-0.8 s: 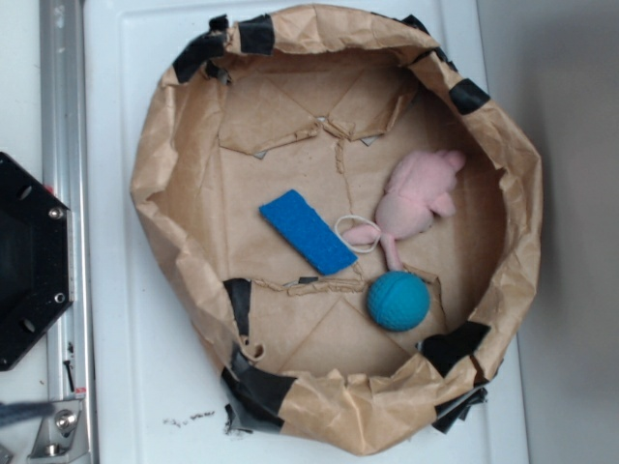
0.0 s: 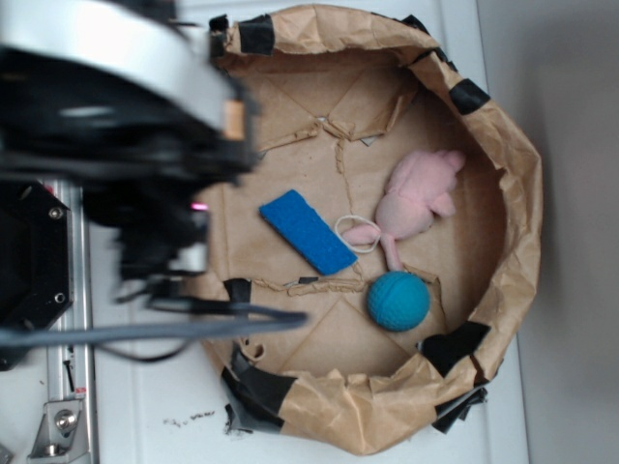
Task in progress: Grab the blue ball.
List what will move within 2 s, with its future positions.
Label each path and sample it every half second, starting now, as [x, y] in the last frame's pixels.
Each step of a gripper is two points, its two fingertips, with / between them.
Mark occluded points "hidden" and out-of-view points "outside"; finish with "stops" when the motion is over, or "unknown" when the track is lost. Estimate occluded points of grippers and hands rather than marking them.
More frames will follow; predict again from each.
robot's right gripper: [192, 131]/[186, 262] [413, 170]/[383, 267] [437, 318]/[384, 389] [422, 331]/[382, 380] [398, 279]/[365, 333]

